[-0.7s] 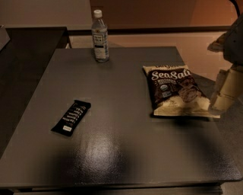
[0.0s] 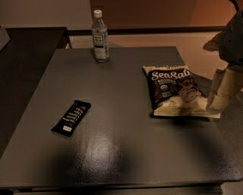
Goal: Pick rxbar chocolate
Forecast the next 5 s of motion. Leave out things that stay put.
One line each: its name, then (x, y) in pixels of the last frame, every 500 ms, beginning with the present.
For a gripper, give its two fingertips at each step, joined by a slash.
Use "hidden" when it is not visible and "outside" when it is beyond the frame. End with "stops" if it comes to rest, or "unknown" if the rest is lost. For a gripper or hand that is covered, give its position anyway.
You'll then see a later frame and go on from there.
robot gripper: (204, 48)/(210, 112) (177, 49)/(192, 112) (151, 51)/(174, 112) (125, 55)/(156, 113) (97, 67)/(134, 114) (82, 74)/(121, 114) (66, 84)/(107, 118) (52, 94)/(96, 122) (51, 101)/(93, 124) (54, 105)/(89, 123) (58, 105)/(84, 119)

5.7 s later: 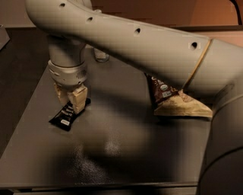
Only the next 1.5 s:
black rxbar chocolate bar: (69, 113) (65, 100) (61, 87) (58, 79)
robot gripper: (65, 105)/(77, 113) (60, 91)/(71, 97) (55, 76)/(65, 82) (52, 66)/(60, 72)

